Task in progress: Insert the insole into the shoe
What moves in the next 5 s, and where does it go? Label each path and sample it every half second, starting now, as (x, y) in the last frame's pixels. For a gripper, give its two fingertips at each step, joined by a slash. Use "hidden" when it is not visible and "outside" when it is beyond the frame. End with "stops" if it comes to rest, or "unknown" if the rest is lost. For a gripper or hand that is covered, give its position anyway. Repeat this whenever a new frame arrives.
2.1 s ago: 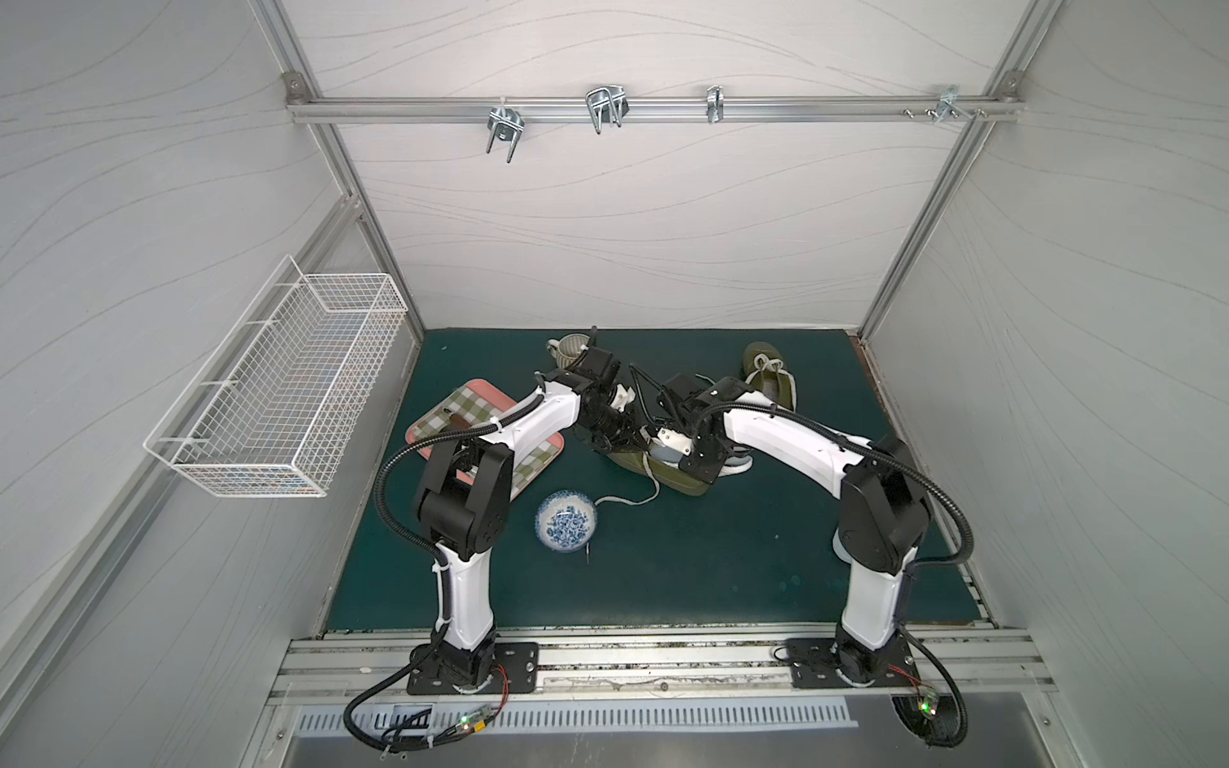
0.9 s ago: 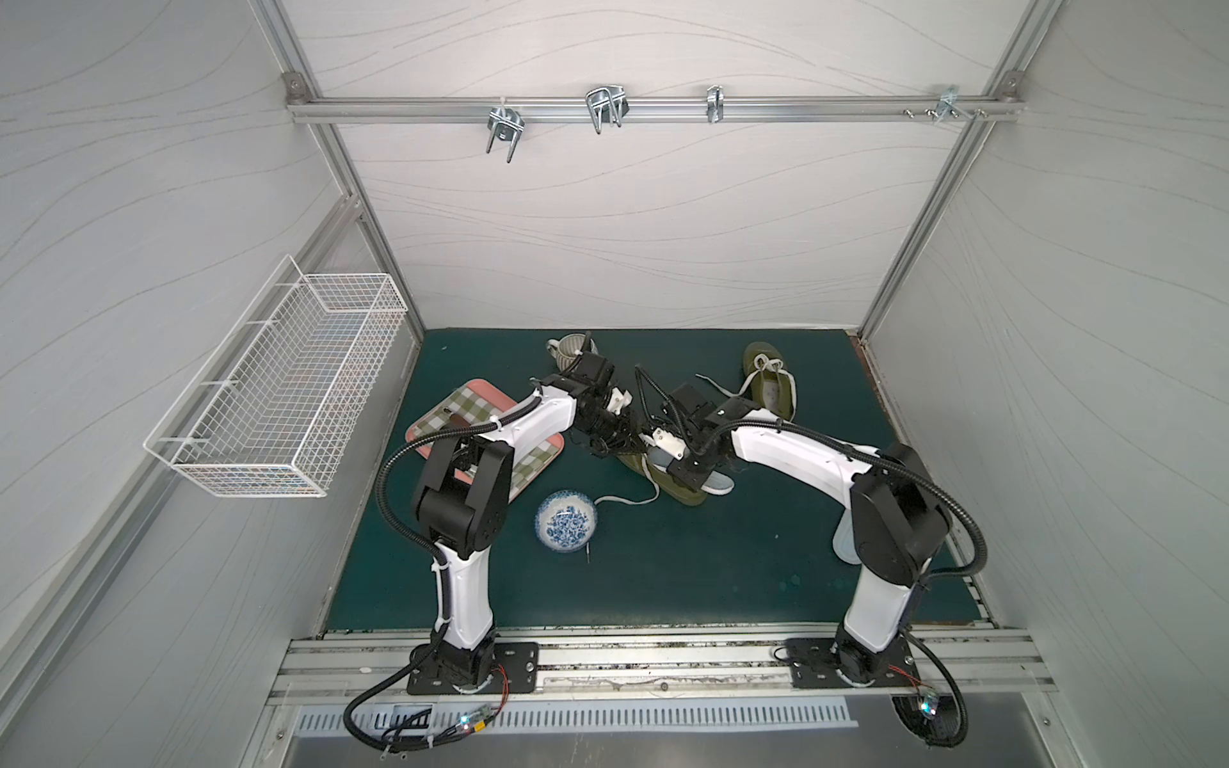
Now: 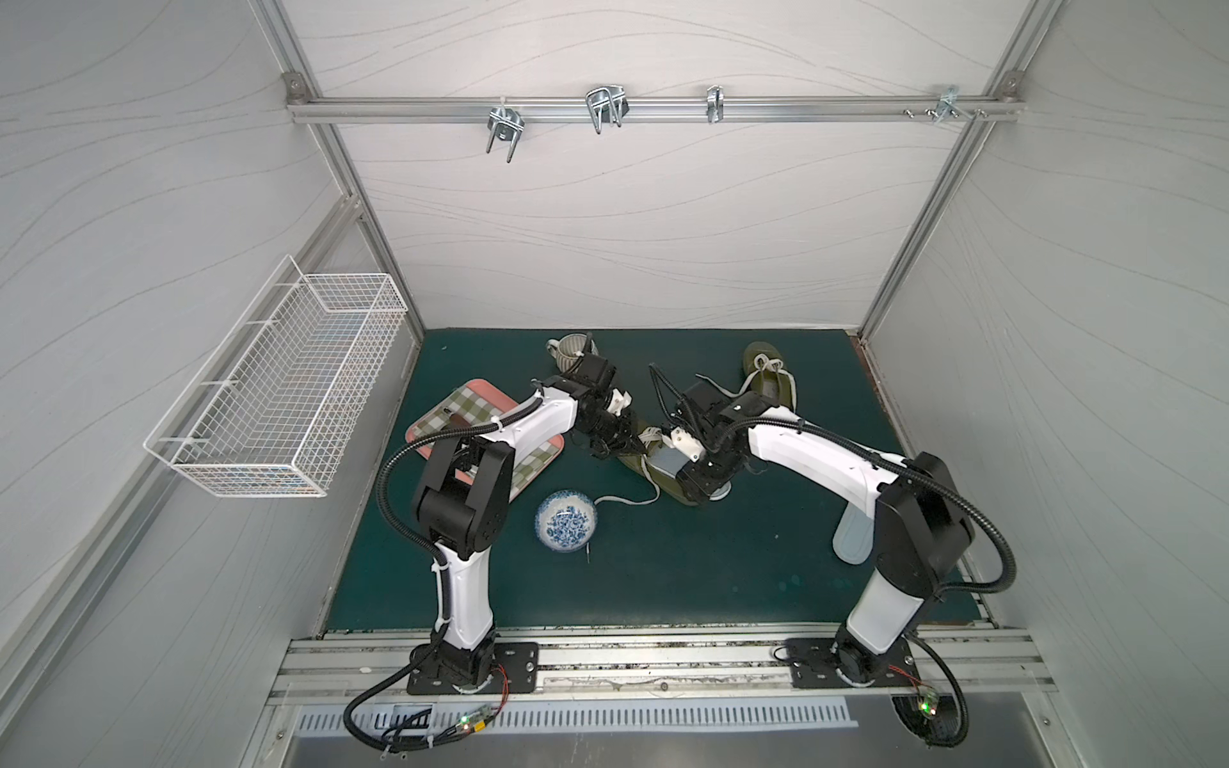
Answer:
olive green shoe: (661, 467) (661, 467) (658, 464) (656, 461) (654, 458) (651, 456) (648, 453) stops
light blue insole: (684, 468) (684, 470) (681, 466) (677, 462) (672, 459) (668, 455) (663, 453) stops
left gripper: (634, 451)/(641, 445) (634, 451)/(641, 445) (631, 449)/(639, 443) (630, 447)/(637, 441) (628, 445)/(636, 439) (627, 443)/(635, 437) (619, 437)/(627, 431) (597, 421)/(606, 416) stops
right gripper: (688, 488)/(695, 476) (691, 486)/(699, 474) (689, 483)/(696, 472) (685, 478)/(693, 466) (682, 474)/(689, 463) (678, 471)/(686, 459) (675, 469)/(683, 457) (674, 470)/(682, 459) (673, 470)/(680, 459) (669, 470)/(677, 458) (662, 466)/(669, 455)

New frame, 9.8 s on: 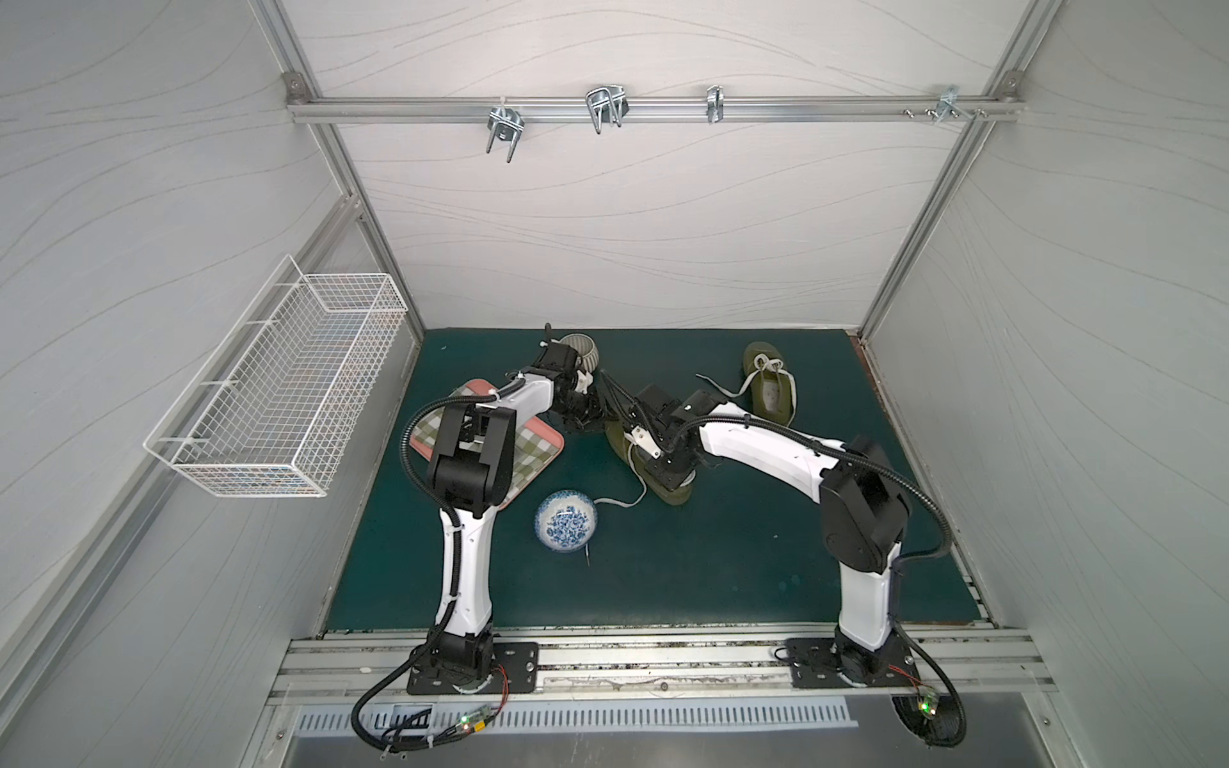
left gripper: (597, 422)/(607, 415) (597, 422)/(607, 415) (598, 422)/(608, 415) (599, 422)/(608, 415) (599, 422)/(609, 415) (602, 424)/(611, 416) (604, 424)/(614, 417) (606, 424)/(616, 417) (604, 415)/(614, 407) (624, 452)/(635, 441) (637, 460)/(647, 449)
right gripper: (655, 478)/(663, 468) (659, 484)/(666, 474) (662, 487)/(670, 478) (666, 491)/(673, 481) (668, 492)/(676, 483) (670, 475)/(679, 466) stops

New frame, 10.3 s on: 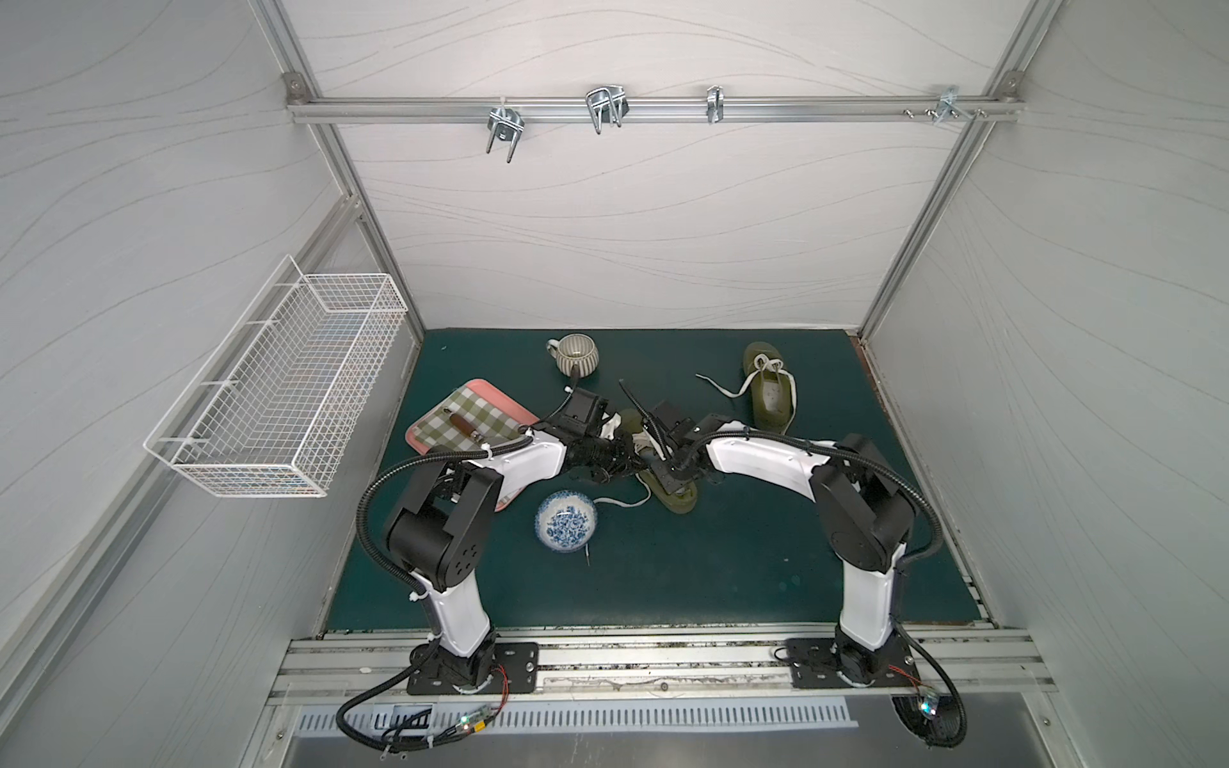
olive green shoe: (659, 461) (660, 461) (661, 462) (661, 463) (660, 464) (657, 458) (632, 443) (615, 432) stops
light blue insole: (659, 461) (660, 461) (661, 462) (661, 463) (660, 464) (657, 460) (631, 445) (612, 434) stops
left gripper: (638, 470)/(645, 463) (639, 472)/(647, 464) (639, 472)/(647, 465) (639, 472)/(647, 465) (638, 471)/(646, 463) (631, 462)/(641, 455) (607, 441)/(616, 433) (589, 427)/(598, 420) (590, 420)/(601, 414) stops
right gripper: (661, 480)/(670, 474) (666, 488)/(676, 481) (666, 489)/(676, 481) (663, 485)/(673, 477) (662, 481)/(672, 473) (667, 474)/(678, 468) (716, 472)/(727, 474) (751, 463)/(764, 467) (772, 416)/(782, 420) (771, 403)/(781, 407) (766, 401)/(776, 405)

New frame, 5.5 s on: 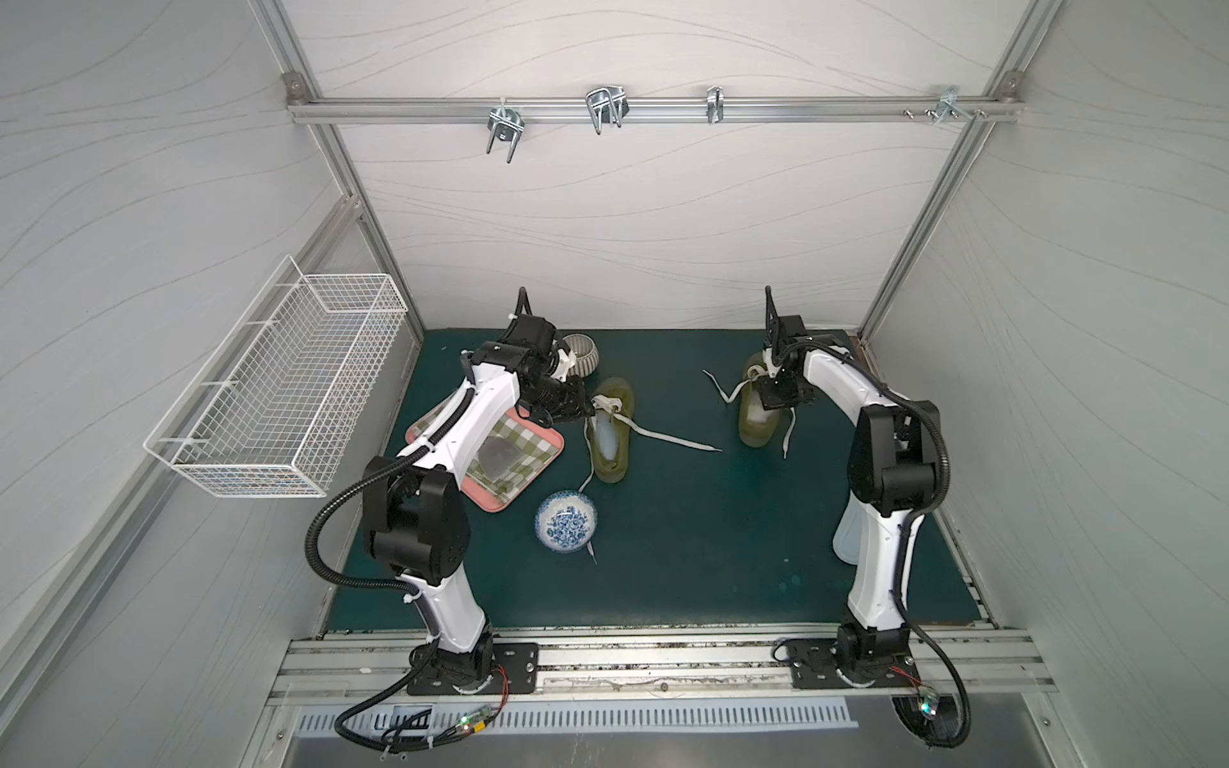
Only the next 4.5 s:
olive green shoe: (761, 399) (698, 449) (699, 468) stops
light blue insole: (862, 513) (862, 513) (862, 513) (862, 513) (862, 513) (854, 503) (833, 479) (812, 456) (770, 438) (726, 438)
left gripper: (580, 417)/(593, 409) (588, 434)/(600, 423) (598, 443)/(609, 432) (606, 450)/(619, 439) (630, 457)/(642, 447) (655, 454)/(667, 443) (660, 447)/(672, 436) (665, 440)/(678, 430) (677, 432)/(690, 422) (680, 426)/(693, 413)
right gripper: (761, 399)/(770, 403) (712, 449)/(722, 453) (720, 463)/(731, 467) (762, 464)/(776, 471) (844, 477)/(857, 491) (869, 491)/(877, 502) (846, 470)/(853, 479) (824, 449)/(829, 457) (783, 431)/(787, 439) (741, 426)/(745, 434)

